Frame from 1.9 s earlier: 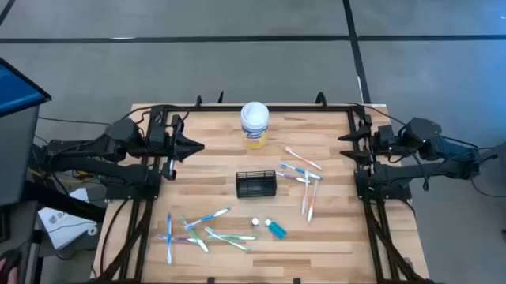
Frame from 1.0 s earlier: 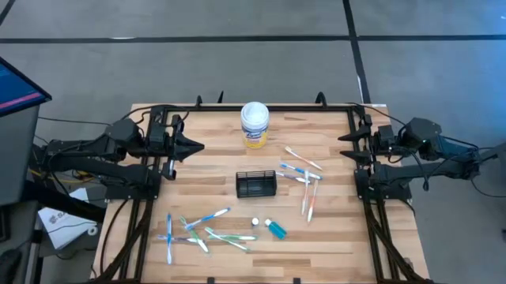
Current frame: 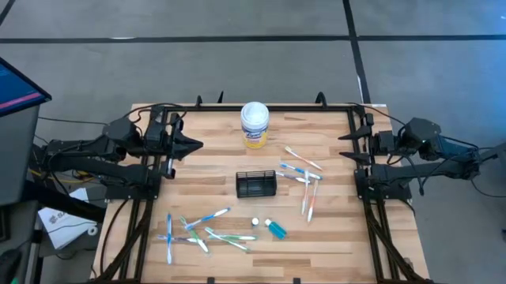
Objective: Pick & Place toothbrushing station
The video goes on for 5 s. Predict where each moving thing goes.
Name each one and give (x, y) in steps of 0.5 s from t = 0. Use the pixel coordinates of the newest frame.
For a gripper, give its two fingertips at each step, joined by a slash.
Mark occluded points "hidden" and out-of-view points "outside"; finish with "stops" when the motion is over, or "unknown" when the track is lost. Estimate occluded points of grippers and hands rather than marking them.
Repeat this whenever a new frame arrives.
robot's left gripper: (204, 144)/(204, 145) (206, 144)/(206, 145) (220, 151)/(219, 152) (221, 154)/(221, 154) (222, 158)/(222, 159) stops
robot's right gripper: (338, 153)/(337, 140) (339, 151)/(338, 138) (348, 151)/(345, 138) (326, 140)/(327, 130) (312, 143)/(314, 139) (306, 149)/(309, 145) (296, 155)/(298, 152) (295, 154)/(297, 151) (292, 156)/(295, 151) (291, 156)/(295, 148) (290, 154)/(291, 152)

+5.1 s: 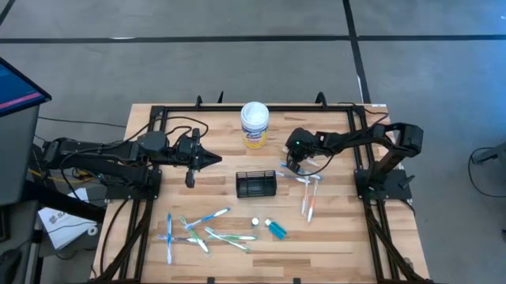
orange and white toothbrush: (301, 158) (301, 155) (285, 148) (273, 150) (267, 153) (263, 154) (262, 155) (261, 155) (259, 156) (245, 156) (240, 164)
robot's left gripper: (223, 159)/(223, 159) (223, 159)/(223, 159) (223, 157)/(223, 157) (238, 155)/(238, 161) (250, 153)/(250, 162) (254, 152)/(254, 161) (262, 152)/(262, 160) (262, 155)/(262, 156) (262, 156)/(262, 157) (242, 155)/(242, 155) (240, 160)/(240, 160)
robot's right gripper: (290, 154)/(290, 153) (287, 148)/(287, 148) (275, 141)/(275, 141) (268, 146)/(268, 146) (262, 149)/(262, 149) (256, 151)/(256, 151) (256, 151)/(256, 151) (256, 151)/(256, 151) (255, 154)/(255, 150) (256, 157)/(255, 149) (255, 159)/(255, 151)

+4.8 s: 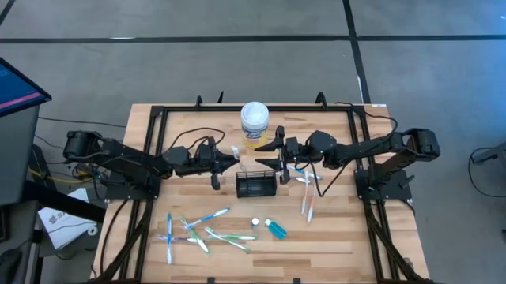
orange and white toothbrush: (241, 160) (239, 169) (240, 173) stops
robot's left gripper: (240, 158)/(240, 159) (240, 164)/(240, 165) (241, 167)/(241, 168) (243, 170)/(243, 170) (243, 170)/(243, 172) (243, 169)/(244, 174) (242, 167)/(244, 175) (233, 166)/(235, 175) (216, 194)/(216, 201) (201, 215)/(202, 220) (195, 219)/(197, 224)

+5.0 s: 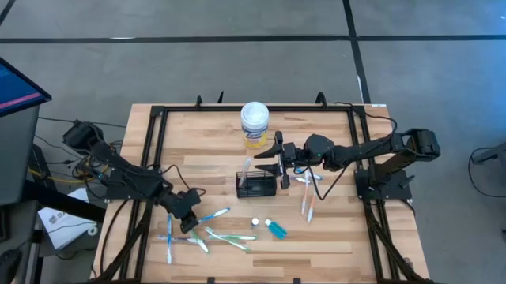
blue and white toothbrush: (207, 219) (206, 219) (209, 217) (212, 215) (218, 205) (225, 192) (229, 174) (232, 163) (243, 161) (252, 164) (252, 165)
robot's left gripper: (195, 219)/(197, 224) (194, 221)/(195, 225) (195, 223)/(195, 223) (203, 223)/(203, 223) (210, 210)/(210, 210) (218, 202)/(218, 202) (224, 185)/(224, 185) (226, 170)/(226, 170) (241, 174)/(241, 174) (249, 171)/(249, 171) (249, 168)/(249, 168)

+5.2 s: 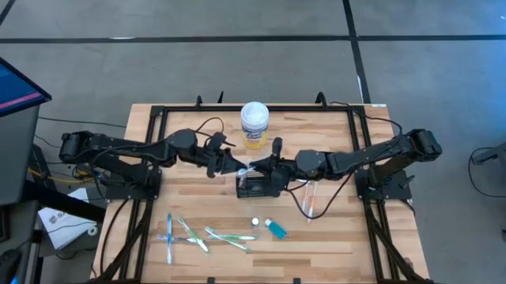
blue and white toothbrush: (252, 166) (257, 166) (278, 163) (276, 162) (271, 167) (269, 168) (268, 170) (268, 171) (271, 173) stops
robot's left gripper: (248, 168)/(248, 168) (241, 163)/(240, 165) (240, 166)/(239, 167) stops
robot's right gripper: (250, 166)/(250, 165) (256, 166)/(256, 165) (274, 159)/(274, 159) (272, 159)/(272, 158) (266, 165)/(267, 164) (264, 166)/(264, 165) (263, 168)/(263, 168) (263, 170)/(263, 170) (263, 172)/(263, 168) (264, 167)/(265, 164) (276, 162)/(277, 159)

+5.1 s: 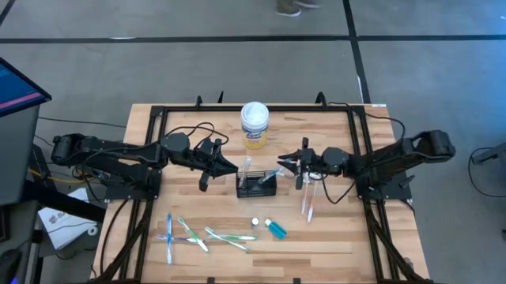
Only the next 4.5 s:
robot's right gripper: (277, 162)/(278, 158) (275, 161)/(275, 156) (270, 179)/(270, 172) (274, 188)/(274, 181) (284, 184)/(285, 178) (286, 170)/(289, 163) (284, 173)/(286, 164) (283, 169)/(284, 167) (284, 162)/(284, 162) (280, 159)/(280, 159)

